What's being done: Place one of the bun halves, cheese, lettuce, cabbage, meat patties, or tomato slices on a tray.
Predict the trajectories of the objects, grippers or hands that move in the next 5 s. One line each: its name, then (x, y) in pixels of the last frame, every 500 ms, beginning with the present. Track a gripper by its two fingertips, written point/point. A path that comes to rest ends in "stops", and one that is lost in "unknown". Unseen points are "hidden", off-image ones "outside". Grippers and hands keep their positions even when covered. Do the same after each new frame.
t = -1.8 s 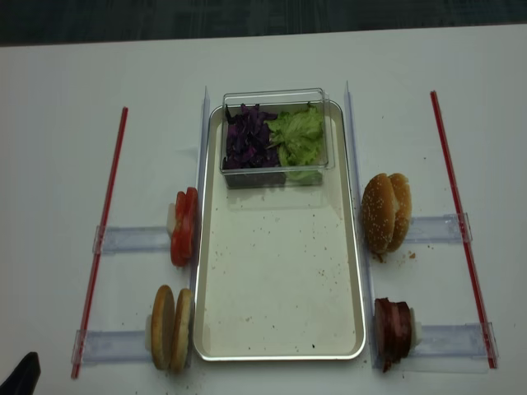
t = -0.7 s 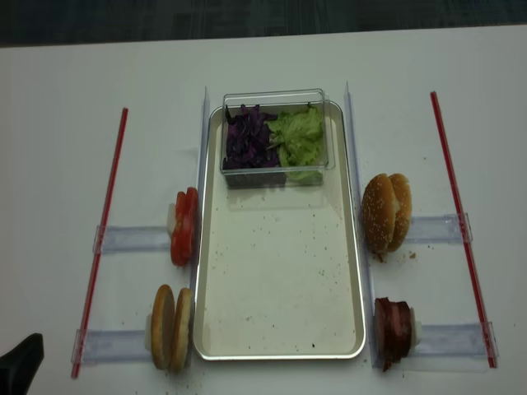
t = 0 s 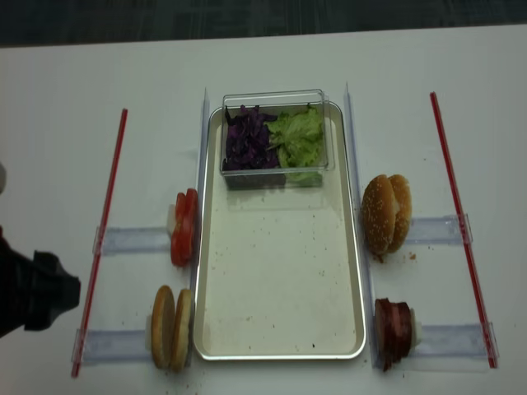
black robot gripper: (76, 301)/(30, 304) (95, 306)/(50, 306) (98, 305)/(52, 307) (101, 305)/(55, 308) (111, 306)/(65, 311) (126, 318)/(81, 322) (151, 353)/(110, 353) (175, 386)/(139, 381) (190, 364)/(154, 361) (204, 343)/(169, 342) (204, 336)/(170, 335)

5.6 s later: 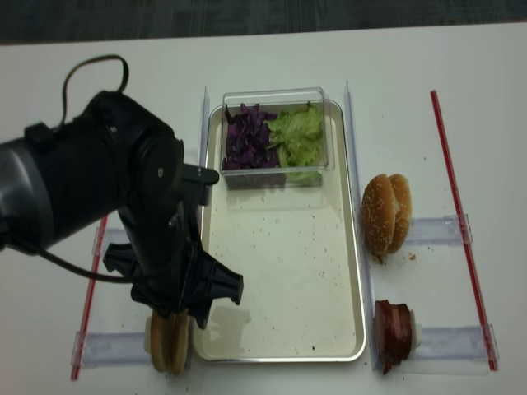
plain bun half with pale cut face: (182, 330) (182, 330) (182, 330) (181, 331) (178, 332) (183, 318) (203, 277) (209, 272) (217, 270) (243, 287) (267, 263)
golden plain bun half: (162, 328) (162, 328) (162, 328) (162, 328) (164, 328) (169, 328) (179, 327) (183, 325) stops
black robot gripper: (203, 328)/(169, 325) (202, 335)/(170, 332) (199, 339)/(170, 336) (193, 337)/(171, 335) (184, 335)/(172, 334) (190, 316)/(177, 314) (209, 281)/(196, 278) (216, 275)/(202, 272) (223, 273)/(209, 271) (244, 287)/(232, 283) (264, 261)/(254, 259)

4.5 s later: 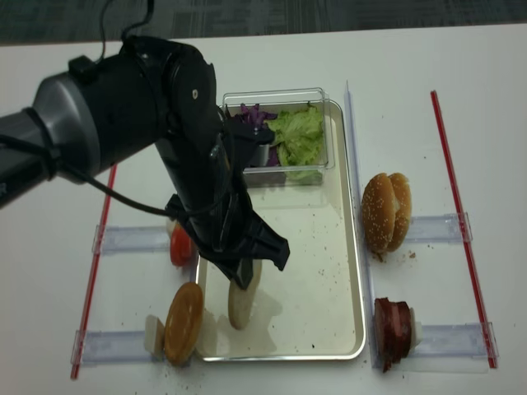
plain bun half with pale cut face: (245, 288) (268, 261) (274, 220) (277, 234) (273, 263) (272, 279) (271, 279) (267, 267) (268, 258) stops
black robot gripper: (245, 288)/(233, 284) (264, 259)/(254, 257) (269, 218)/(260, 220) (272, 231)/(262, 233) (268, 259)/(258, 259) (266, 274)/(256, 274) (265, 274)/(255, 273) (261, 262)/(251, 262) (262, 254)/(252, 254) (263, 254)/(252, 255) (266, 252)/(251, 256)

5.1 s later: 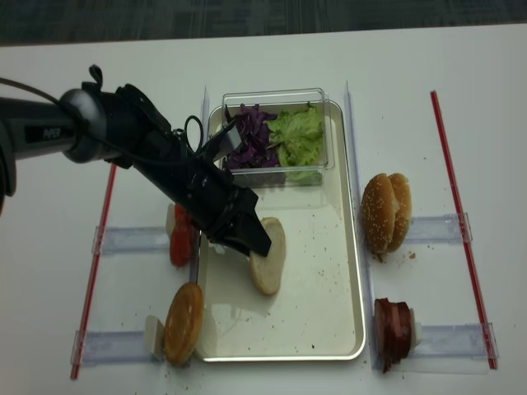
plain bun half with pale cut face: (268, 256) (267, 256) (267, 263) (273, 265) stops
black robot gripper: (267, 252)/(251, 256) (268, 253)/(250, 257) (269, 254)/(245, 256) (263, 239)/(238, 240) (253, 222)/(227, 220) (236, 203)/(208, 195) (220, 183)/(189, 170) (207, 181)/(176, 165) (172, 166)/(138, 153) (121, 152)/(85, 148) (117, 148)/(82, 147)

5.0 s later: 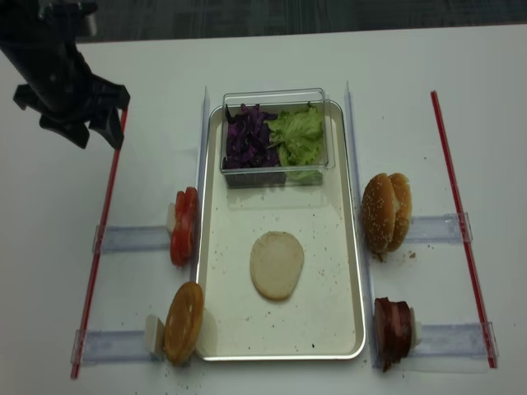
black robot gripper: (118, 148)/(83, 147) (110, 146)/(72, 143) (90, 199)/(49, 193) (64, 252)/(22, 264) (60, 319)/(9, 309) (59, 360)/(5, 347) (54, 356)/(1, 344) (53, 355)/(0, 346) (53, 354)/(0, 347) (47, 351)/(0, 346) (45, 351)/(0, 346)

